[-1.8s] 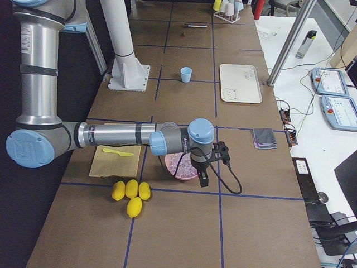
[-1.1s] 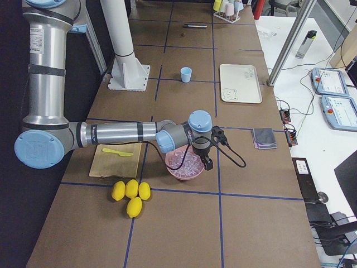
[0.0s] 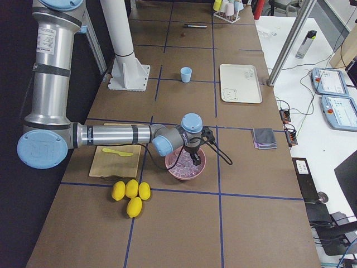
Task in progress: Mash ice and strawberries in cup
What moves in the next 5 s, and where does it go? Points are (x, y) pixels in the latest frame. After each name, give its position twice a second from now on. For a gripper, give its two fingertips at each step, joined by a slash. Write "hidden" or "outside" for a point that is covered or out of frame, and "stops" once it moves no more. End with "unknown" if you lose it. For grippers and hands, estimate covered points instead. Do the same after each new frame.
clear ice cube: (196, 164) (196, 164) (201, 157) (207, 150) (212, 117) (213, 90) (207, 79) (200, 75) (193, 70) (190, 68) hidden
robot's right gripper: (188, 151)/(195, 164) (188, 154)/(193, 162) (191, 155)/(192, 159) (204, 142)/(205, 145) (213, 112)/(214, 115) (210, 85)/(211, 88) (201, 69)/(201, 71) (194, 63)/(194, 66) (191, 67)/(191, 69) (188, 69)/(188, 71) (187, 65)/(187, 73)

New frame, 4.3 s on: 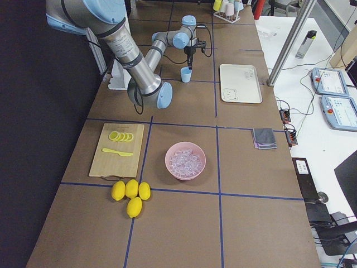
robot's right gripper: (190, 68)/(190, 70) (187, 68)/(187, 73) (189, 62)/(189, 70) (197, 68)/(198, 78) (204, 90)/(208, 102) (197, 121)/(203, 135) (188, 140)/(195, 155) (189, 153)/(193, 166) (189, 157)/(192, 169) (188, 158)/(191, 169) (186, 159)/(190, 169)

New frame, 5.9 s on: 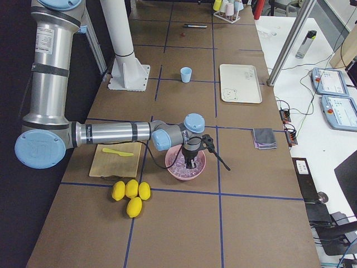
clear ice cube: (191, 168) (194, 142) (198, 116) (201, 90) (195, 76) (191, 73) (188, 71) hidden hidden hidden hidden
robot's right gripper: (187, 164)/(188, 167) (194, 153)/(195, 157) (205, 120)/(206, 123) (200, 88)/(200, 90) (192, 71)/(192, 73) (189, 64)/(189, 66) (188, 68)/(187, 70) (187, 69)/(187, 71) (187, 65)/(186, 72) (188, 64)/(187, 73) (196, 75)/(198, 85)

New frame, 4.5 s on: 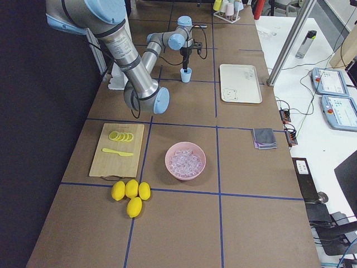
clear ice cube: (185, 162) (185, 162) (185, 162) (185, 162) (185, 162) (185, 162) (185, 162) (185, 162) (188, 156) (192, 133) (195, 104)
robot's right gripper: (189, 64)/(188, 73) (197, 77)/(199, 87) (200, 104)/(205, 116) (188, 134)/(194, 148) (184, 150)/(190, 163) (184, 153)/(189, 165) (181, 153)/(186, 165) (180, 158)/(183, 163) (183, 153)/(185, 157) (200, 124)/(201, 128) (202, 94)/(202, 98)

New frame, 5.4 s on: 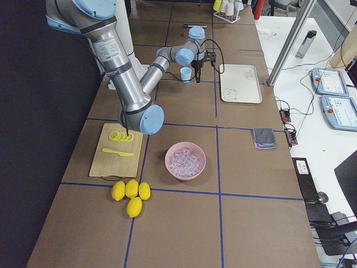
clear ice cube: (198, 83) (190, 71) hidden hidden hidden hidden hidden hidden hidden hidden hidden
robot's left gripper: (201, 2)/(199, 6) (201, 2)/(199, 7) (201, 3)/(199, 8) (201, 3)/(198, 8) (201, 3)/(199, 8) (201, 1)/(200, 5) outside outside outside outside outside
robot's right gripper: (198, 79)/(198, 82) (191, 68)/(190, 71) (187, 68)/(186, 71) (187, 64)/(185, 73) (200, 66)/(199, 75) (217, 82)/(220, 93) (222, 112)/(229, 126) (211, 148)/(216, 166) (196, 164)/(197, 184) (194, 164)/(196, 184) (193, 165)/(195, 184)

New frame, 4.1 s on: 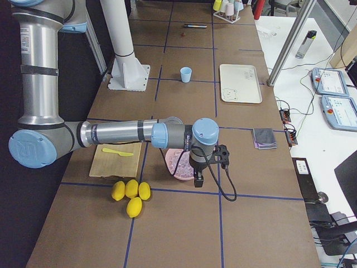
red strawberry: (183, 35) (183, 35) (183, 35) (183, 35) (183, 35) (183, 35) (183, 35) (183, 35) (183, 35) (186, 36) (191, 38)
robot's left gripper: outside outside outside (208, 5)/(206, 10) (199, 19)/(198, 23) (192, 26)/(191, 31) (188, 29)/(186, 34) (187, 31)/(184, 36) (185, 34)/(184, 36) (186, 33)/(185, 35) (193, 36)/(192, 38)

